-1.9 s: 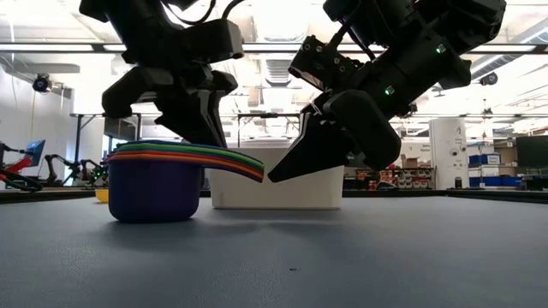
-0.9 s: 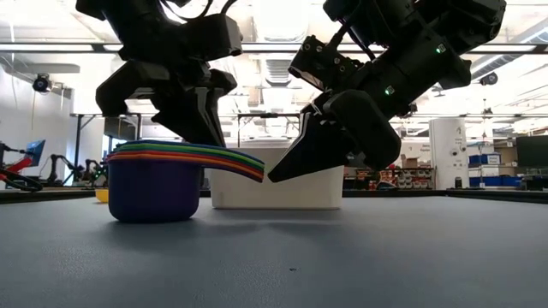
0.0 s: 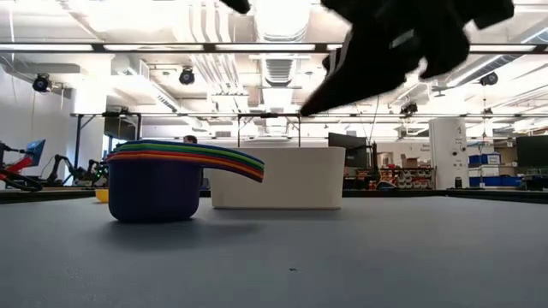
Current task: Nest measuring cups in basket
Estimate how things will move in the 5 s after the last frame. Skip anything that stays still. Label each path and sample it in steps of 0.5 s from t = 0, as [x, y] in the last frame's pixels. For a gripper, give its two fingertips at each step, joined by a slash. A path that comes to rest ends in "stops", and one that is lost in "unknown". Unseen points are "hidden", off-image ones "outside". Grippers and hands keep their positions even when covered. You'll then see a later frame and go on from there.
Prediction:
robot's left gripper: [244, 3]/[244, 3] [211, 61]/[211, 61] [170, 108]/[170, 108] [141, 135]/[141, 135] [127, 160]/[127, 160] [130, 172]/[130, 172] [128, 174]/[129, 175] [120, 175]/[128, 180] [119, 182]/[127, 187] [115, 188]/[122, 192] [118, 189]/[121, 191]
robot's right gripper: [300, 117]/[300, 117] [322, 29]/[322, 29] outside outside outside outside outside outside outside stops

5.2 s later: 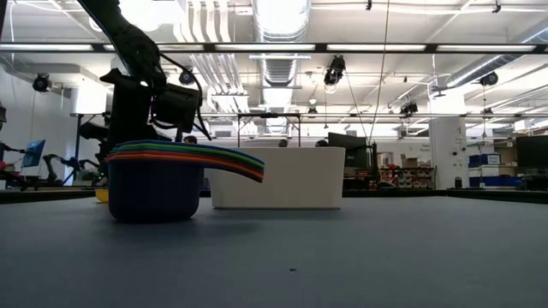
yellow measuring cup: [118, 194] hidden hidden hidden hidden [202, 98] [196, 78] [191, 59] [180, 84] [178, 107] [179, 121]
robot's left gripper: [118, 189]/[121, 191] [121, 191]/[121, 191] [136, 181]/[136, 181] [164, 151]/[164, 151] [181, 113]/[181, 113] [182, 83]/[182, 83] [183, 49]/[183, 49] [150, 29]/[150, 29] [130, 58]/[130, 58] [131, 86]/[131, 86] [133, 99]/[133, 99]

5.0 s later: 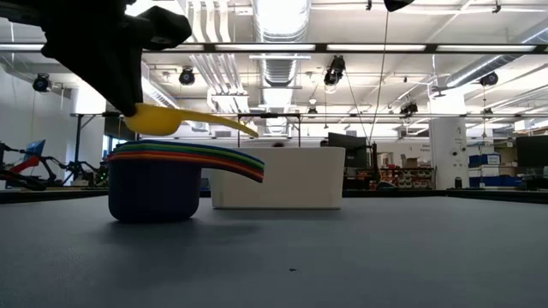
yellow measuring cup: [179, 121] [186, 119] [186, 122] [184, 128] [183, 132] [183, 133] [183, 134] [184, 136] [187, 144] [188, 152] [188, 152]
robot's left gripper: [133, 99]/[133, 99] [143, 98]/[143, 98] [143, 104]/[143, 104] [141, 107]/[141, 107] [138, 112]/[138, 112] [140, 111]/[139, 111] [141, 111]/[138, 111] [144, 111]/[142, 111] [148, 112]/[146, 112] stops

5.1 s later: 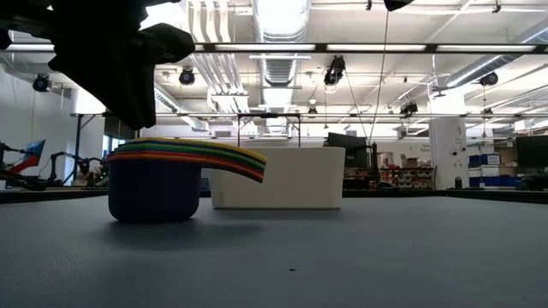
robot's left gripper: [147, 113]/[140, 113] [155, 119]/[154, 119] [148, 127]/[148, 127] [143, 129]/[143, 129] [165, 77]/[165, 77] [174, 71]/[174, 71] [140, 107]/[113, 105] [153, 122]/[106, 121] [150, 143]/[106, 147] [157, 154]/[121, 162] [152, 156]/[125, 161]

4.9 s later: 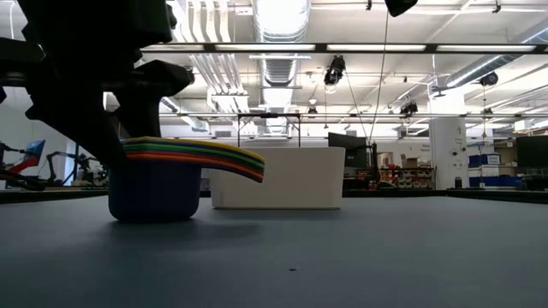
yellow measuring cup: [184, 152] [186, 152] [186, 152] [186, 152] [186, 151] [189, 148] [191, 147] [197, 141] [208, 124] [233, 91] [255, 78]
stack of multicolored measuring cups: [171, 177] [173, 177] [173, 177] [174, 176] [174, 176] [176, 173] [177, 171] [183, 166] [194, 151] [222, 120] [247, 105]
robot's left gripper: [153, 156]/[125, 162] [149, 156]/[128, 161] [145, 157]/[129, 160] [147, 152]/[130, 155] [147, 148]/[131, 151] [151, 139]/[135, 141] [151, 139]/[137, 141] [157, 133]/[144, 135] [167, 115]/[155, 117] [193, 87]/[182, 90] [224, 68]/[216, 72]
robot's right gripper: outside outside outside outside outside outside outside outside outside outside [361, 1]/[361, 1]

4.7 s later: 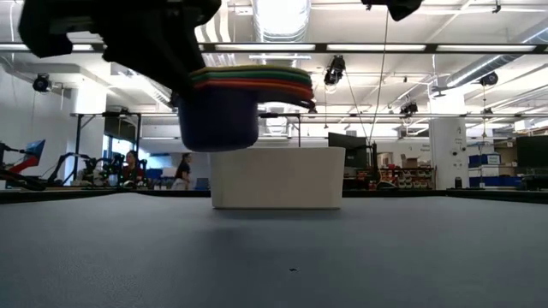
yellow measuring cup: [244, 77] [263, 79] [282, 81] [288, 91] [284, 108] [281, 121] [279, 129] [279, 135] [279, 140] stops
stack of multicolored measuring cups: [235, 105] [255, 104] [274, 103] [280, 112] [277, 129] [274, 142] [271, 151] [271, 157] [271, 162] stops
robot's left gripper: [206, 77]/[196, 81] [235, 67]/[228, 71] [261, 74]/[256, 79] [267, 94]/[263, 98] [262, 108]/[257, 112] [258, 121]/[254, 124] [259, 123]/[255, 126] [258, 141]/[253, 144] stops

